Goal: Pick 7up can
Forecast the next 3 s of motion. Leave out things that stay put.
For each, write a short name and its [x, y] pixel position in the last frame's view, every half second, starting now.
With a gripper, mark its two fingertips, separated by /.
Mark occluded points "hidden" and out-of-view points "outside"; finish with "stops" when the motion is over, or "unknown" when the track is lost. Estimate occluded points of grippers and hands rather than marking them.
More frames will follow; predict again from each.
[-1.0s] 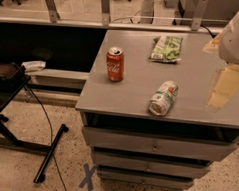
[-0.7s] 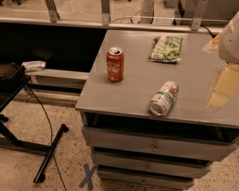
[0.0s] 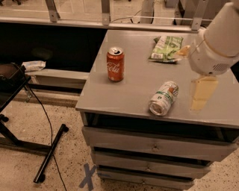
white and green 7up can: [164, 98] [164, 98] [164, 98] [161, 95] [159, 91] [162, 79] [173, 63]
robot gripper: [173, 56]/[195, 112] [152, 68]/[181, 116] [142, 76]/[174, 118] [144, 82]/[167, 113] [147, 87]/[160, 108] [151, 76]/[162, 97] [162, 59]/[170, 81]

